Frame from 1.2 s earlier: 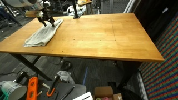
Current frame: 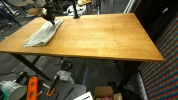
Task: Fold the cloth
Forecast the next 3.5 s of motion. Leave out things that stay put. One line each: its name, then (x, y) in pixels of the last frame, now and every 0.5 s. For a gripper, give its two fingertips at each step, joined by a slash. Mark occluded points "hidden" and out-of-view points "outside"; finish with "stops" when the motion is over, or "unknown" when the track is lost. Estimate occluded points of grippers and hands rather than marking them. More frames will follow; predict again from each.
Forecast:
gripper: (54, 24)/(53, 24) (57, 28)/(57, 28) (57, 27)/(57, 27) (60, 26)/(60, 26) (62, 26)/(61, 26) (64, 21)/(59, 19) (57, 15)/(49, 14) (45, 14)/(36, 15)

